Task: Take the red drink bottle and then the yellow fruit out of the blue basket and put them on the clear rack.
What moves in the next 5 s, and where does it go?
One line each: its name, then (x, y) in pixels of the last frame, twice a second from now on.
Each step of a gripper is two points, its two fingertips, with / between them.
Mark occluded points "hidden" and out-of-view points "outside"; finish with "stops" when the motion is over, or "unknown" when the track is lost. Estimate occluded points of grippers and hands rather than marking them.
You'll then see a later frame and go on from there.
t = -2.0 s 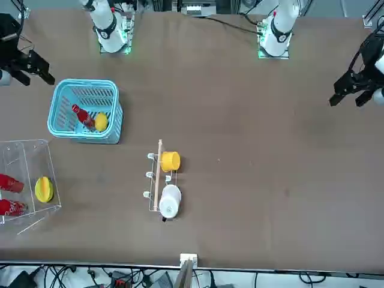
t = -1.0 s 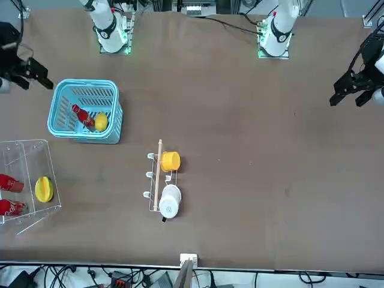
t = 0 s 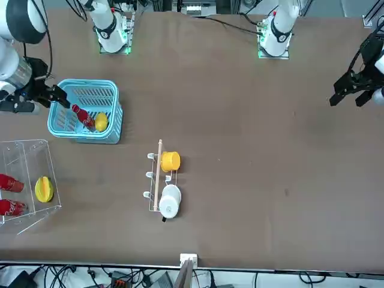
red drink bottle: (85, 118) (85, 118) (85, 118) (85, 118) (85, 118) (85, 118) (85, 118) (85, 118) (84, 118) (79, 116) (56, 109)
left gripper: (68, 107)/(49, 107) (74, 109)/(56, 109) (78, 111)/(61, 111) (80, 111)/(64, 111) (83, 113)/(68, 113) (85, 113)/(70, 113) (84, 113)/(74, 113) (83, 112)/(76, 113) (82, 111)/(76, 113) (75, 108)/(68, 109) (49, 99)/(42, 101)

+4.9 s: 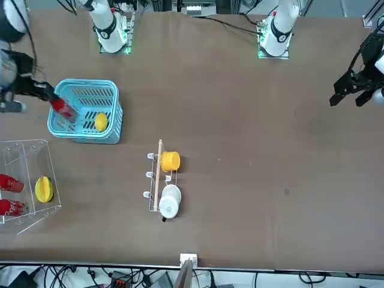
red drink bottle: (63, 108) (35, 114) (16, 125) (5, 142) (2, 150) (3, 153) stops
left gripper: (56, 98)/(49, 100) (28, 102)/(20, 105) (13, 104)/(5, 107) outside outside outside outside outside outside (2, 112)/(0, 114) (61, 107)/(41, 110)

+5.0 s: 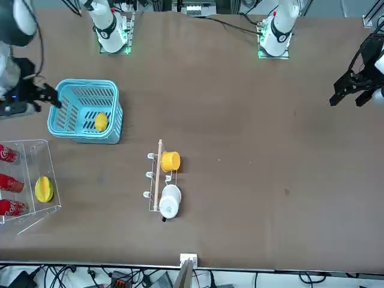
left gripper: (61, 107)/(41, 110) (75, 110)/(56, 112) (89, 113)/(72, 114) (100, 115)/(85, 116) (106, 119)/(92, 120) (108, 121)/(94, 121) stops

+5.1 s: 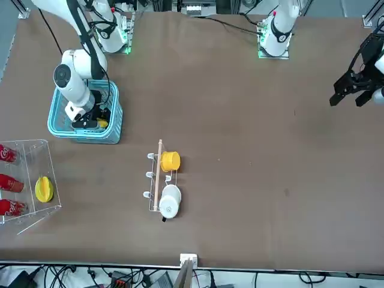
yellow lemon: (102, 120) (102, 120) (98, 118) (93, 116) (73, 111) (47, 119) hidden hidden hidden hidden hidden
left gripper: (109, 121)/(97, 122) (109, 121)/(97, 122) (105, 120)/(92, 121) (102, 119)/(88, 120) (83, 116)/(66, 117) (59, 124)/(39, 125) (52, 135)/(33, 137) (52, 147)/(34, 148) (51, 153)/(34, 154) (50, 156)/(33, 158) (50, 159)/(32, 161)

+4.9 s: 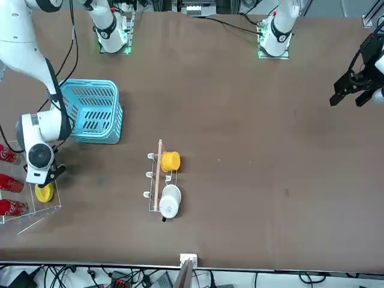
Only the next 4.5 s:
left gripper: (50, 159)/(32, 161) (50, 159)/(31, 161) (51, 157)/(28, 161) (51, 152)/(26, 157) (40, 140)/(13, 148) (35, 125)/(10, 130) (31, 111)/(5, 114) (32, 100)/(6, 103) (39, 93)/(13, 97) (46, 86)/(20, 90)

